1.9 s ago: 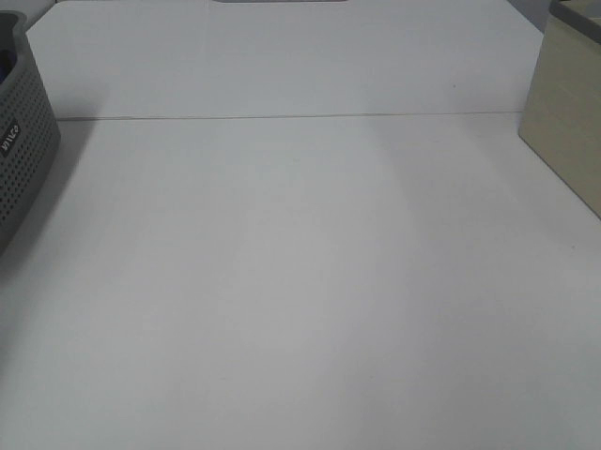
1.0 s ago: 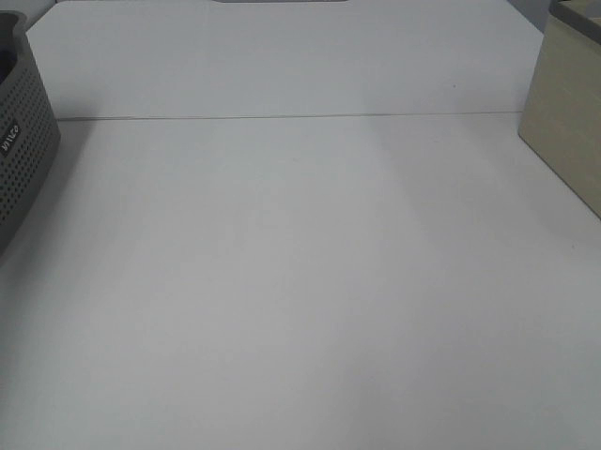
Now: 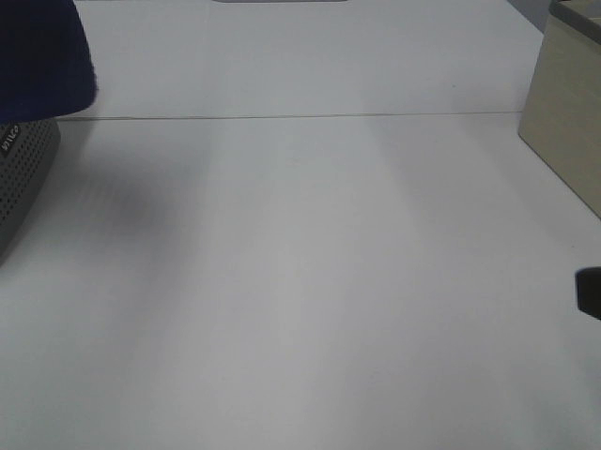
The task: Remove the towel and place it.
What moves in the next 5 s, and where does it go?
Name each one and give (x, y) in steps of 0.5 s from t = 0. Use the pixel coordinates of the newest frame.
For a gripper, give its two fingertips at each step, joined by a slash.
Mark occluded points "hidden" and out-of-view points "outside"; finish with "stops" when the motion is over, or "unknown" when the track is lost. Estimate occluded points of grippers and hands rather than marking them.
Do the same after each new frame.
blue towel: (43, 58) (49, 89) (64, 85) (95, 87) (113, 95) (137, 96) (142, 96) (149, 90) (180, 91) (217, 95) (390, 105)
right gripper: (577, 289)/(597, 272) (427, 163)/(460, 121) (298, 138)/(327, 103) (200, 132)/(230, 101) (159, 106)/(179, 89) (168, 111)/(175, 104) (202, 120)/(206, 114) (223, 108)/(227, 101) outside outside outside

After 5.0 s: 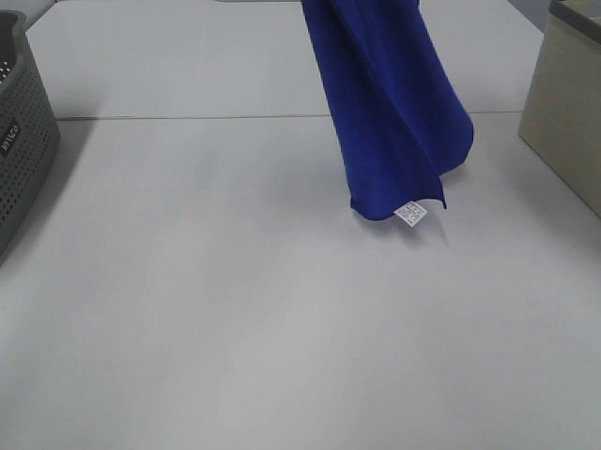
blue towel: (390, 105) (282, 101) (269, 79) (256, 74) (285, 71) (274, 71) (275, 74) (280, 79) (287, 87) (288, 94) (282, 103)

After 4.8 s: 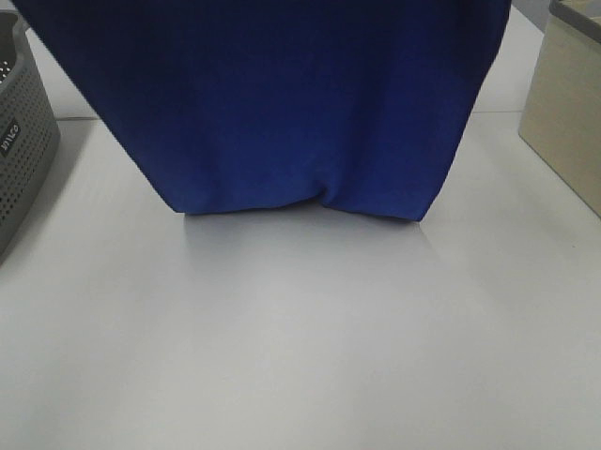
blue towel: (282, 97) (282, 112) (288, 107) (294, 100) (289, 73) (269, 54) (282, 63) (282, 69) (301, 77) (305, 79) (264, 82)

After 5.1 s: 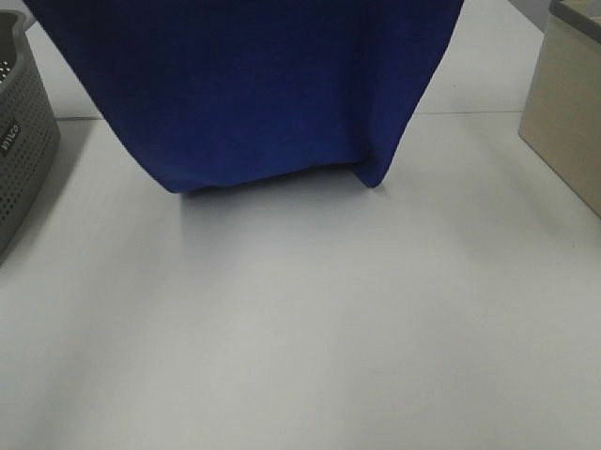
blue towel: (251, 82) (265, 124) (277, 248) (278, 286) (278, 318) (278, 317) (279, 317) (273, 318) stops
right gripper: outside (453, 62)/(461, 68) (471, 253)/(482, 262) outside outside outside outside outside outside outside outside

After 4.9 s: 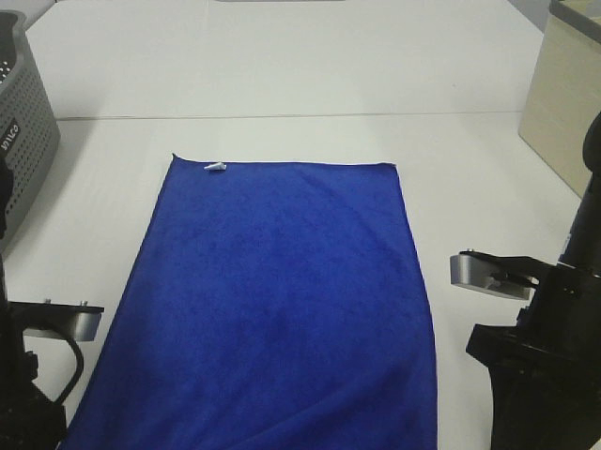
left gripper: outside outside outside (99, 334)/(123, 330) (85, 188)/(138, 190) (94, 165)/(142, 163) (113, 161)/(156, 157) (122, 172)/(164, 167) (127, 182)/(168, 177) (130, 184)/(172, 177) (169, 181)/(210, 176)
right gripper: outside outside outside (471, 286)/(513, 293) (483, 150)/(522, 162) (462, 129)/(510, 143) (431, 141)/(477, 152) (407, 155)/(448, 168) (401, 166)/(441, 180) (397, 170)/(436, 184) (365, 169)/(405, 180)

